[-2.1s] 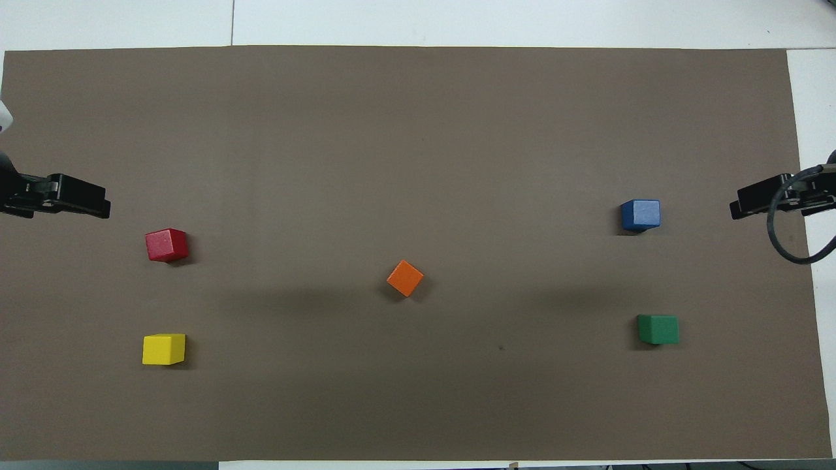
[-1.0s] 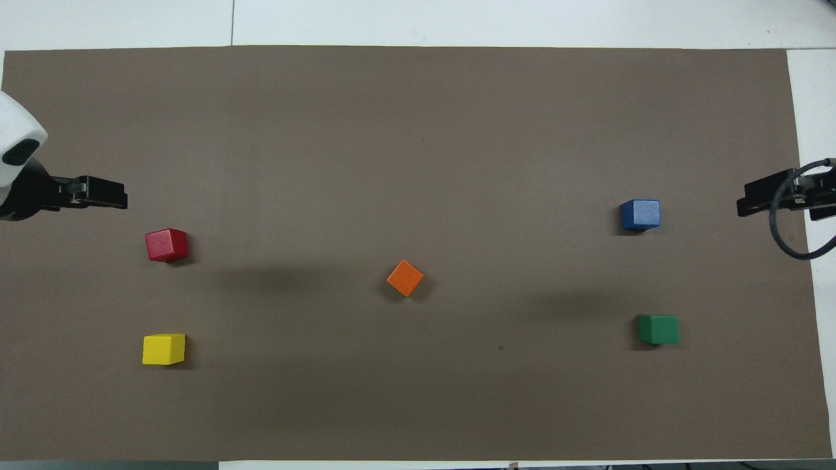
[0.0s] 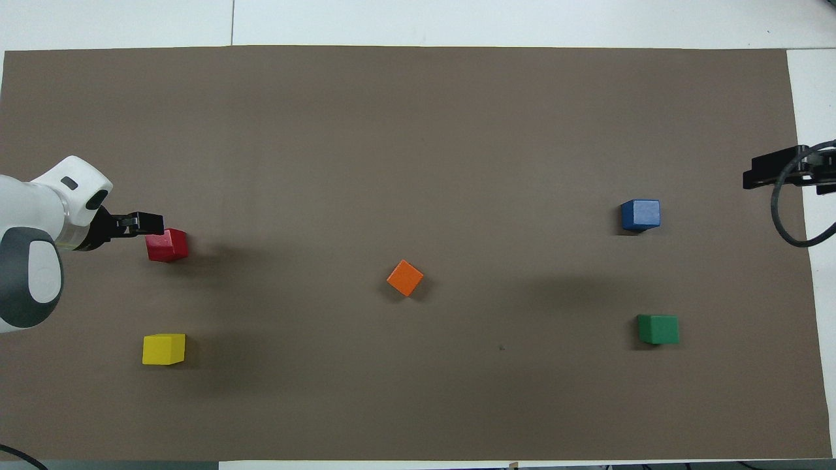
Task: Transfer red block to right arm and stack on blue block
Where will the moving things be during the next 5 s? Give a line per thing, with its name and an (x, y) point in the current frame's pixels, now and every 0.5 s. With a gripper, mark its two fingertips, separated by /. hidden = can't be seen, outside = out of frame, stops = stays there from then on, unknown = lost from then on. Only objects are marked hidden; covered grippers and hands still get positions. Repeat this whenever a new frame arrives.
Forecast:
red block: (167, 245) (167, 245) (167, 245) (167, 245) (165, 230) (247, 194) (334, 206) (419, 229) (452, 235) (474, 218) (495, 211)
robot's left gripper: (155, 225)/(104, 232) (171, 229)/(123, 238) (185, 234)/(139, 243) (191, 237)/(150, 244) (171, 222)/(143, 230) (267, 169)/(254, 202) (370, 181)/(367, 223) (440, 214)/(443, 254) (465, 212)/(473, 250) (479, 188)/(490, 225) (498, 182)/(507, 220)
robot's right gripper: (820, 185)/(750, 180) (821, 186)/(751, 180) (815, 191)/(746, 186) (795, 213)/(729, 209) (789, 207)/(724, 204) (716, 176)/(686, 170) (641, 176)/(646, 165) (580, 192)/(621, 184) (522, 197)/(569, 196) (508, 199)/(552, 198) (473, 198)/(505, 196)

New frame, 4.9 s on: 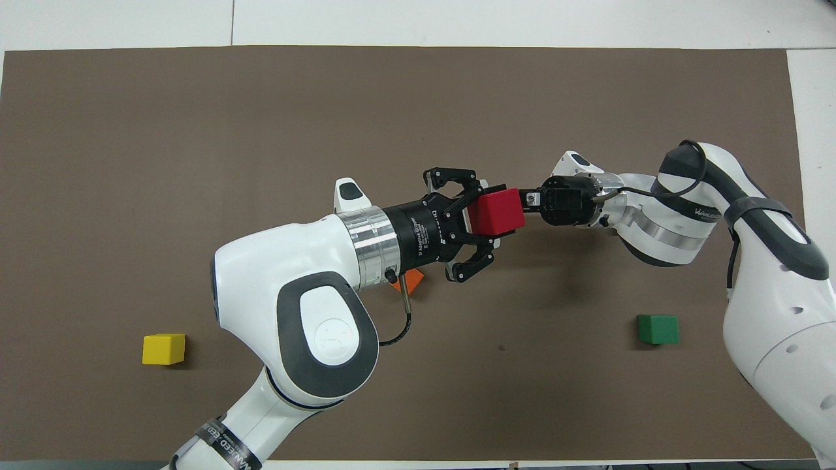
red block: (496, 211) (490, 209) (466, 197) (478, 199) (481, 199) (481, 198) (480, 197) (484, 184) (494, 166) (556, 147) (636, 158)
robot's left gripper: (501, 184)/(510, 222) (488, 181)/(495, 218) (470, 173)/(478, 209) (480, 176)/(487, 210) (489, 176)/(496, 209) (488, 174)/(494, 208) (473, 157)/(485, 215) (410, 130)/(419, 189) (312, 135)/(306, 191) (243, 183)/(208, 222) (180, 207)/(126, 236)
robot's right gripper: (477, 199)/(511, 197) (474, 198)/(506, 196) (473, 198)/(506, 196) (472, 198)/(504, 196) (459, 197)/(486, 195) (457, 195)/(474, 194) (457, 193)/(472, 191) (459, 184)/(474, 181) (476, 155)/(486, 145) (537, 134)/(535, 116) (621, 161)/(603, 149)

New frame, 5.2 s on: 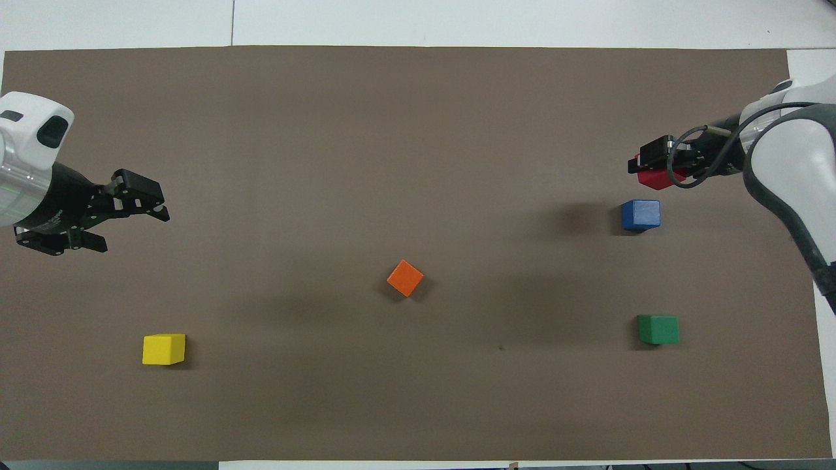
red block: (660, 170) (679, 180) (671, 189) (662, 196) (655, 199) stops
robot's left gripper: (160, 212)/(102, 241) (111, 212)/(41, 230) (94, 211)/(22, 225) (129, 208)/(61, 217) (142, 207)/(74, 214) (129, 196)/(60, 198) (119, 193)/(51, 196) stops
robot's right gripper: (650, 169)/(627, 162) (682, 181)/(653, 179) (679, 184)/(650, 184) (666, 192)/(637, 195) (661, 195)/(632, 197) (670, 199)/(640, 199) (667, 201)/(638, 200) (667, 203)/(637, 201) (679, 202)/(630, 200) (685, 190)/(633, 185) (736, 174)/(673, 168)

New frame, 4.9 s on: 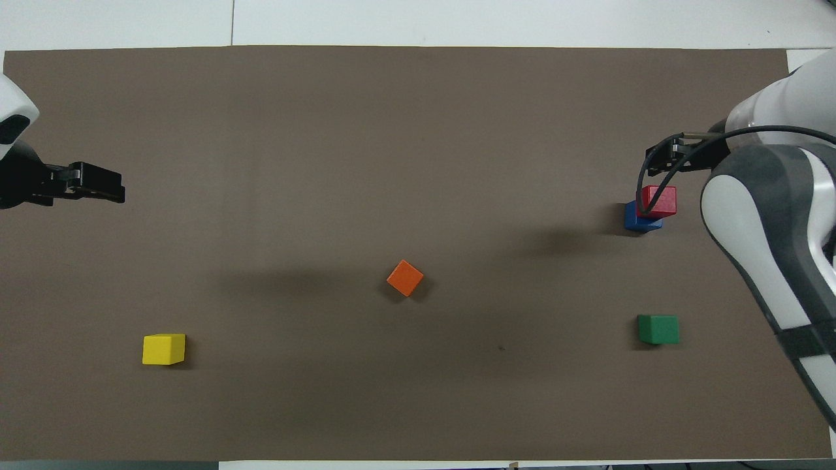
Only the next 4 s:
robot's right gripper: (718, 172)/(658, 167) (783, 192)/(709, 186) (785, 218)/(715, 215) (801, 223)/(730, 219) (809, 223)/(737, 219) (810, 223)/(737, 219) (818, 226)/(743, 221) stops

